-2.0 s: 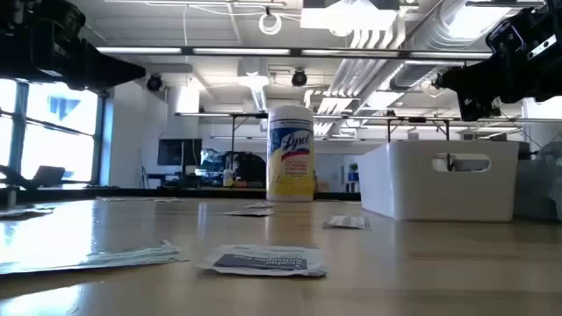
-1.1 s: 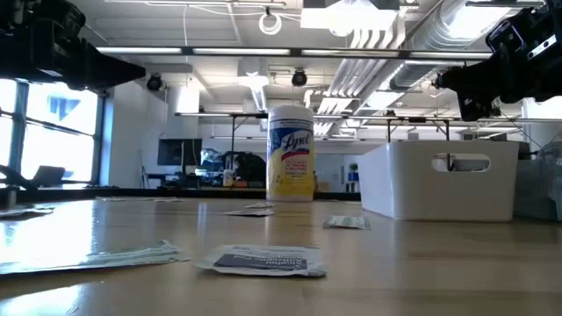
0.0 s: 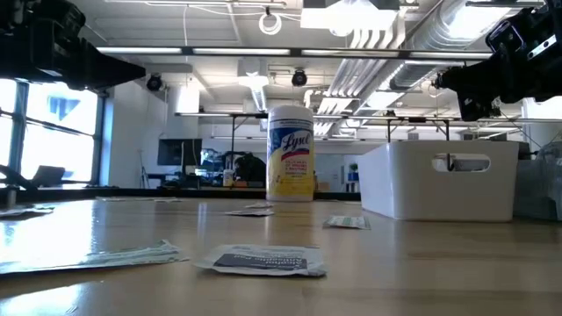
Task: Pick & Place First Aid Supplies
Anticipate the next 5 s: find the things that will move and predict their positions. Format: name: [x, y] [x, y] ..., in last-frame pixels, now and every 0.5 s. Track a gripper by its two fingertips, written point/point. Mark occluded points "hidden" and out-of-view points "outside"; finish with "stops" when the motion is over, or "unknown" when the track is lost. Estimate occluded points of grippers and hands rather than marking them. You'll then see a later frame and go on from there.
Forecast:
robot's right gripper: [439, 82]/[439, 82] [439, 82]/[439, 82] [428, 80]/[428, 80] [429, 53]/[429, 53] [434, 8]/[434, 8] outside outside outside outside outside outside

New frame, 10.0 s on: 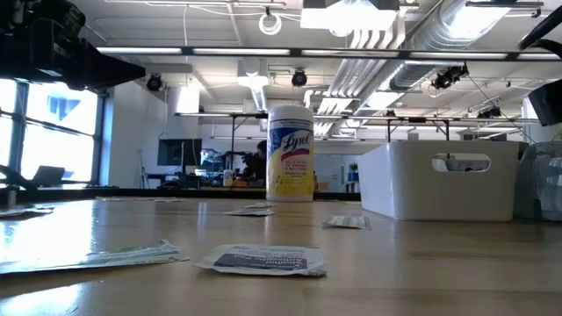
small white packet: hidden hidden hidden hidden [535, 81] [502, 86] hidden hidden hidden hidden hidden
robot's right gripper: outside outside outside outside [536, 27]/[536, 27] [505, 100]/[505, 100] [523, 179]/[523, 179] [524, 183]/[528, 180] [471, 72]/[475, 81] outside outside

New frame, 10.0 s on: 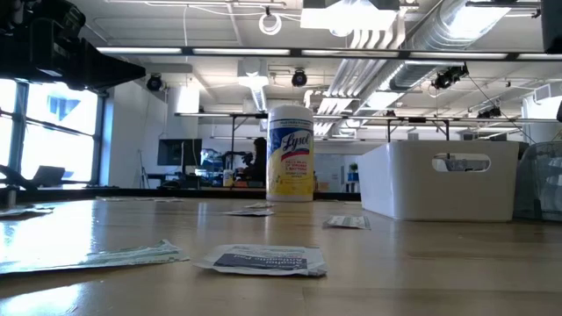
white gauze packet: hidden [502, 53] [416, 131] hidden hidden hidden hidden hidden hidden hidden hidden
robot's right gripper: outside [431, 64]/[431, 64] [370, 122]/[370, 122] [388, 147]/[392, 146] [408, 44]/[412, 56] outside outside outside outside outside outside

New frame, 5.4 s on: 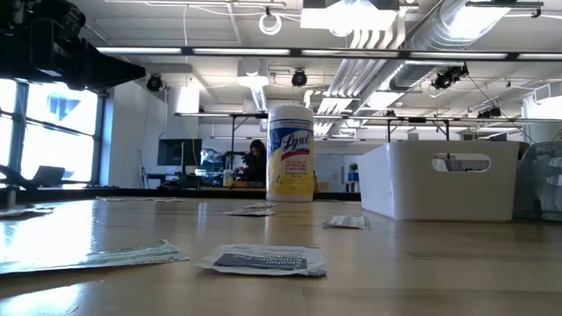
robot's right gripper: outside outside outside outside outside outside outside outside outside [498, 76]/[498, 76] [511, 108]/[512, 106]

